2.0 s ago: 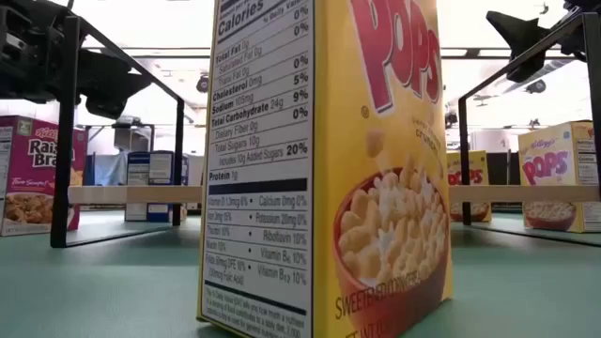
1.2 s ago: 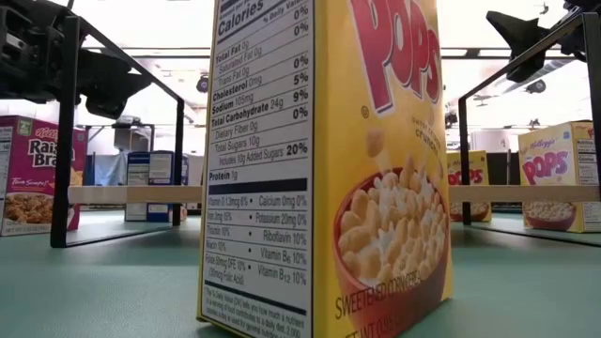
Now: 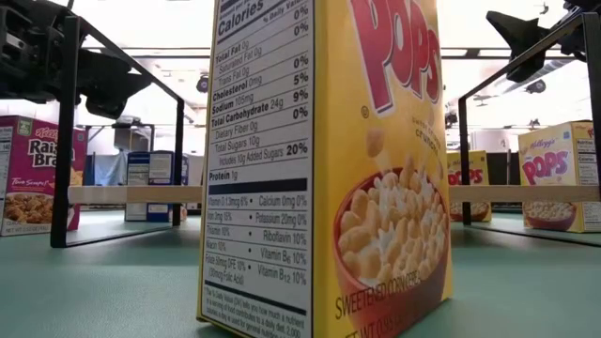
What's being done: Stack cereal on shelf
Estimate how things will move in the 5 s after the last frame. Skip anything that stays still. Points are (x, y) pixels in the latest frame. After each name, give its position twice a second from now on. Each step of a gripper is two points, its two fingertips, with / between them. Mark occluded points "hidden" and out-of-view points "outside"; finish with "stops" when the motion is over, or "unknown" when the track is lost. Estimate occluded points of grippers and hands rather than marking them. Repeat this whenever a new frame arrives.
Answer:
right gripper: (489, 12)/(487, 17) (484, 22)/(482, 26) (483, 24)/(481, 28) (483, 26)/(481, 29) (482, 27)/(480, 31) (483, 18)/(482, 21) (487, 20)/(488, 29) (492, 33)/(498, 55) (502, 48)/(512, 76) (510, 61)/(521, 88) (516, 76)/(532, 98)

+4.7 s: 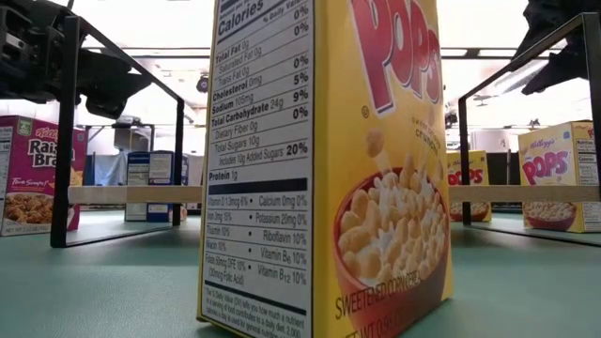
yellow Corn Pops cereal box: (565, 177) (565, 177) (565, 177) (565, 177) (565, 177) (565, 177) (565, 177) (565, 177) (565, 177) (566, 177) (544, 169)
right gripper: (511, 66)/(523, 92) (520, 82)/(538, 103) (530, 99)/(554, 113) (538, 114)/(567, 123) (542, 123)/(571, 127) (543, 134)/(571, 134) (542, 136)/(571, 135) (543, 137)/(571, 136) (545, 137)/(572, 136) (547, 138)/(566, 137) (534, 134)/(544, 132)

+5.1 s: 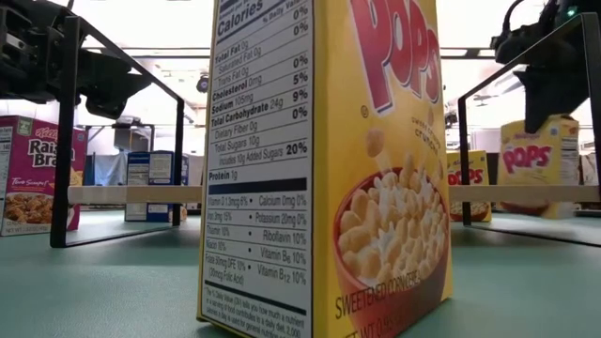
yellow Corn Pops cereal box: (538, 167) (507, 137) (458, 86) (431, 55) (452, 91) (468, 117) (470, 122) (472, 121) (474, 119) stops
right gripper: (531, 132)/(539, 131) (508, 101)/(515, 101) (469, 55)/(474, 55) (436, 28)/(441, 28) (454, 49)/(455, 46) (467, 68)/(465, 65) (470, 72)/(467, 69) (471, 70)/(468, 67) (473, 67)/(470, 64) (478, 60)/(464, 61) (474, 49)/(444, 56)

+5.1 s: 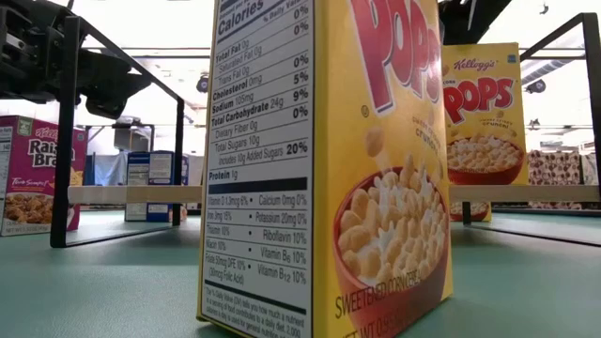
right gripper: (472, 47)/(439, 54) (456, 47)/(427, 54) (439, 45)/(415, 54) (445, 63)/(423, 72) (450, 81)/(430, 89) (458, 111)/(442, 116) (462, 140)/(449, 142) (464, 153)/(451, 154) (465, 161)/(452, 161) (464, 161)/(455, 161) (459, 158)/(455, 158)

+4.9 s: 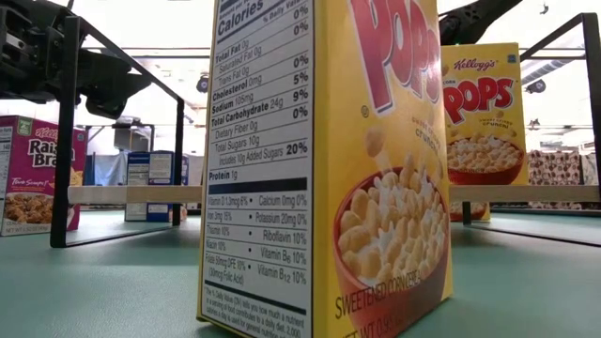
right gripper: (462, 161)/(458, 161) (446, 148)/(443, 148) (430, 136)/(428, 136) (411, 105)/(409, 105) (393, 72)/(391, 72) (387, 54)/(386, 54) (388, 54)/(387, 54) (396, 60)/(394, 60) (398, 63)/(396, 63) stops

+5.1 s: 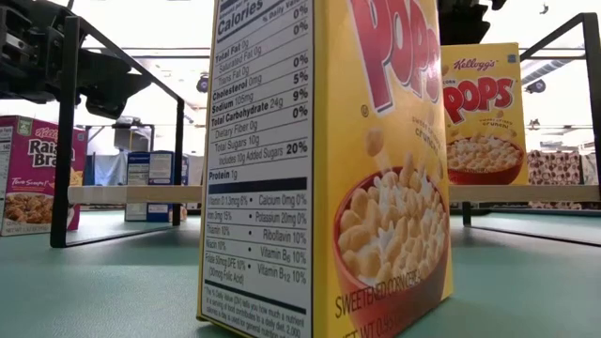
right gripper: (402, 66)/(400, 66) (402, 63)/(400, 63) (405, 61)/(402, 61) (404, 56)/(390, 57) (393, 41)/(374, 45) (377, 25)/(360, 31) (364, 14)/(349, 21) (359, 11)/(346, 18) (377, 22)/(367, 29) (429, 40)/(422, 48) (467, 63)/(459, 69)

